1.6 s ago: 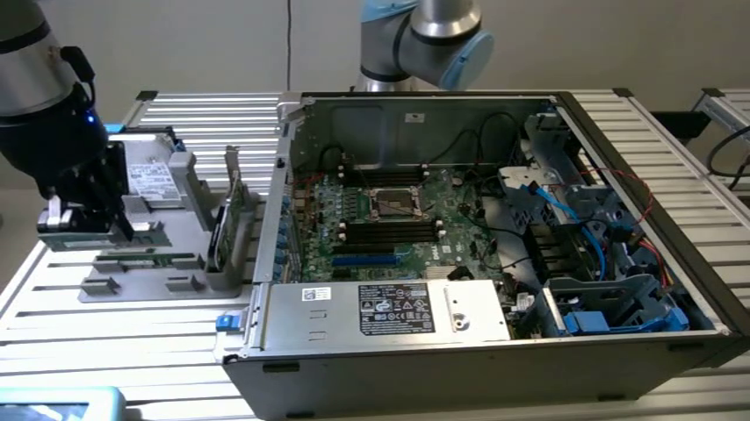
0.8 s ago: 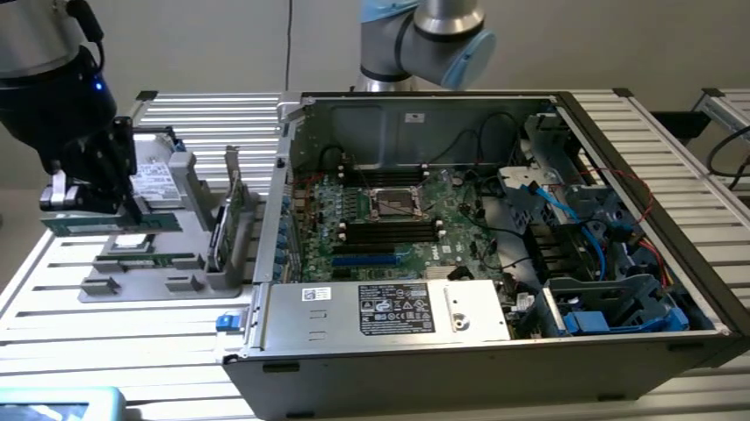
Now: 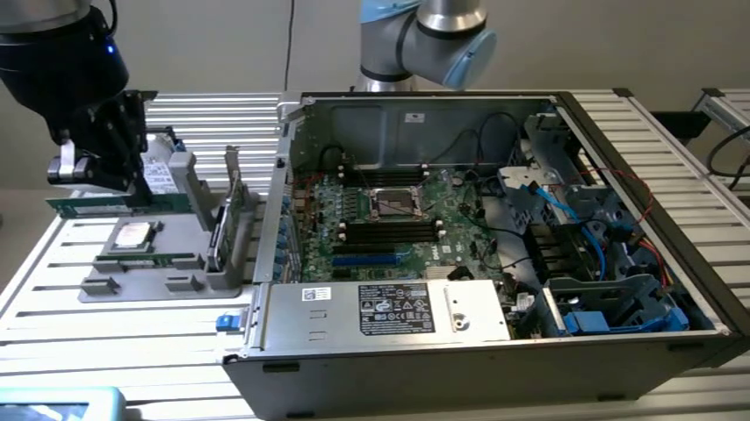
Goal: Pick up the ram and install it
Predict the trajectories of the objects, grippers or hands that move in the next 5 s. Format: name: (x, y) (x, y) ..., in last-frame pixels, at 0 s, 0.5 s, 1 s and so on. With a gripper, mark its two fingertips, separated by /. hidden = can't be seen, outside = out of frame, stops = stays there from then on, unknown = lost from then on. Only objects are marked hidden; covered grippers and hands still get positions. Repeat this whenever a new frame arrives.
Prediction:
green RAM stick: (120, 205) (134, 195) (147, 186) (164, 177) (188, 174) (212, 172) (237, 172) (261, 171) (285, 170) (307, 168) (328, 167)
gripper: (145, 199)/(144, 201) (158, 191)/(157, 193) (171, 181)/(171, 183) (190, 171)/(189, 173) (214, 168)/(213, 170) (239, 167)/(239, 168) (264, 167)/(263, 168) (288, 167)/(288, 169) (310, 165)/(310, 167) (331, 163)/(331, 165) (352, 162)/(352, 163)

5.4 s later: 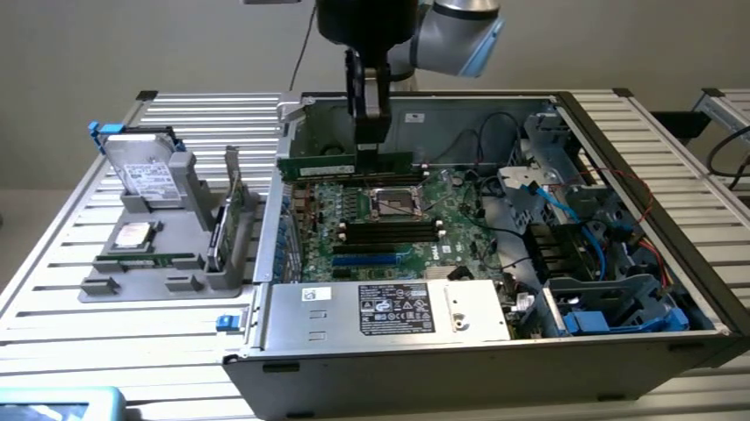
green RAM stick: (346, 166) (359, 163) (372, 161) (385, 158) (394, 157) stops
gripper: (368, 161)/(368, 163) (383, 159)/(383, 160) (395, 155)/(395, 156) (405, 153)/(405, 154) (413, 151)/(413, 152) (416, 152)/(416, 153) (416, 150)/(416, 151) (414, 147)/(415, 149) stops

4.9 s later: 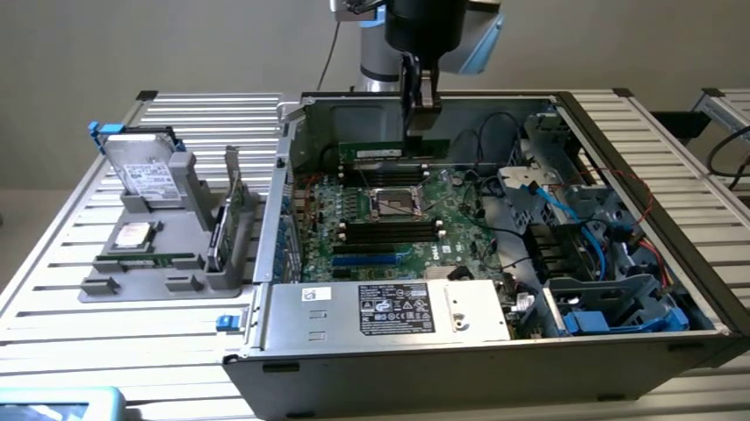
green RAM stick: (394, 152) (393, 154) (393, 156) (393, 159) (393, 160) (393, 162) (393, 165) (393, 171) (393, 176) (393, 181) (394, 185)
gripper: (410, 147)/(411, 148) (409, 149)/(409, 150) (408, 152)/(408, 153) (408, 153)/(408, 154) (408, 157)/(408, 158) (408, 157)/(408, 159) (408, 162)/(408, 163) (408, 167)/(408, 168) (409, 173)/(409, 174) (409, 177)/(409, 178) (408, 182)/(408, 183)

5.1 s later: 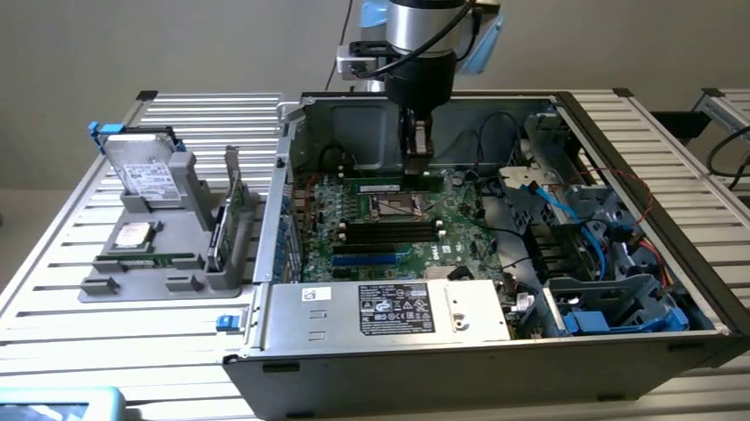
green RAM stick: (394, 186) (394, 191) (394, 196) (394, 200) (393, 203) (393, 206) (393, 210) (393, 213) (393, 216) stops
gripper: (408, 183)/(408, 184) (408, 188)/(408, 189) (407, 193)/(407, 194) (407, 197)/(407, 198) (406, 201)/(407, 202) (406, 204)/(407, 205) (407, 207)/(407, 208) (406, 210)/(406, 212) (406, 213)/(406, 214) stops

